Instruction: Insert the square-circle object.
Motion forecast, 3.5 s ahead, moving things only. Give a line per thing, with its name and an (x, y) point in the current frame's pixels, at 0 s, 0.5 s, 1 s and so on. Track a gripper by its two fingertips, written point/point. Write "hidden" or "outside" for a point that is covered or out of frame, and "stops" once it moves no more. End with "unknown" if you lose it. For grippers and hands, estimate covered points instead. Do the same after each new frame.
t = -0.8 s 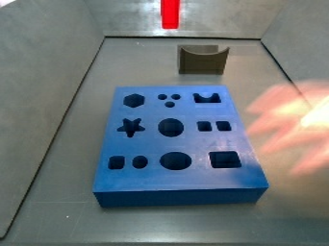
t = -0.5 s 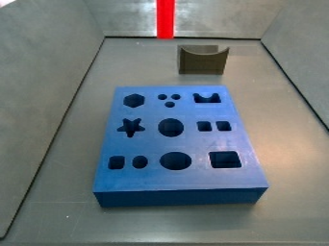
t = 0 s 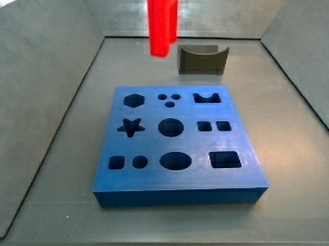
red square-circle peg: (162, 17) (159, 35) (153, 50) (144, 72) (134, 101) (124, 130) (123, 147) (127, 153)
gripper: outside (175, 23)/(148, 16) (162, 47)/(145, 34) (146, 73)/(140, 57) (134, 121)/(135, 99) (126, 145)/(128, 121) (109, 157)/(114, 134) (124, 161)/(129, 140)

